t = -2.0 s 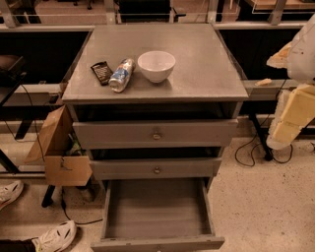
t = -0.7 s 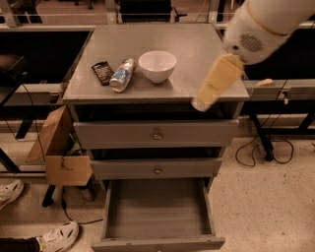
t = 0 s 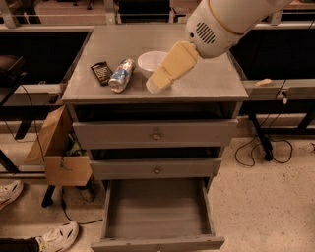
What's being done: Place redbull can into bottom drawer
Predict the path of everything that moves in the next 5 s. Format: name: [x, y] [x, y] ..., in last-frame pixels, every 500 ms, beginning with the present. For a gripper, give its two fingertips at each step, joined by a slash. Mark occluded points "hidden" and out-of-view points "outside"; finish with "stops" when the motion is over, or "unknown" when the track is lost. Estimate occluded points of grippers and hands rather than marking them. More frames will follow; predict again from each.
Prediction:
robot gripper with yellow fingers: [151, 90]/[190, 47] [136, 79]/[187, 55] [122, 69]/[185, 63] [112, 61]/[183, 69] [108, 59]/[181, 71] [105, 56]/[179, 73] [95, 55]/[169, 78] [90, 50]/[163, 79] [89, 50]/[162, 80] [91, 52]/[160, 81] [93, 55]/[158, 82]

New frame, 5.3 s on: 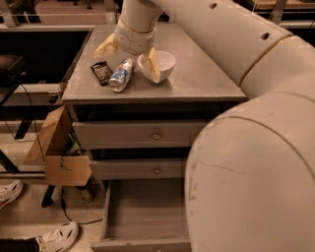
silver and blue Red Bull can: [122, 75] [122, 75] [122, 75] [122, 75] [122, 75] [122, 75] [122, 75] [121, 74] [121, 74] [117, 74] [113, 73]
robot gripper with yellow fingers: [94, 56]/[157, 83] [99, 59]/[159, 86] [96, 59]/[156, 87] [94, 59]/[151, 87] [93, 60]/[149, 88] [91, 61]/[145, 90] [93, 64]/[138, 88] [98, 70]/[129, 86] [103, 75]/[121, 83] [100, 76]/[118, 83] [96, 76]/[114, 84]

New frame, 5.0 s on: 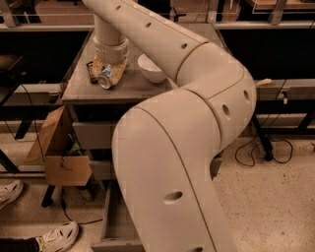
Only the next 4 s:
silver and blue Red Bull can: [113, 73] [116, 73] [127, 72] [141, 71] [145, 76] [145, 76] [145, 82] [148, 146] [151, 211]
white bowl: [157, 66] [157, 66] [159, 66] [173, 70] stops
robot gripper with yellow fingers: [96, 76]/[114, 84] [99, 75]/[118, 83] [113, 72]/[131, 82] [129, 66]/[148, 79] [136, 65]/[159, 80] [144, 63]/[160, 79] [151, 67]/[164, 83] [150, 101]/[158, 110] [149, 134]/[153, 137]

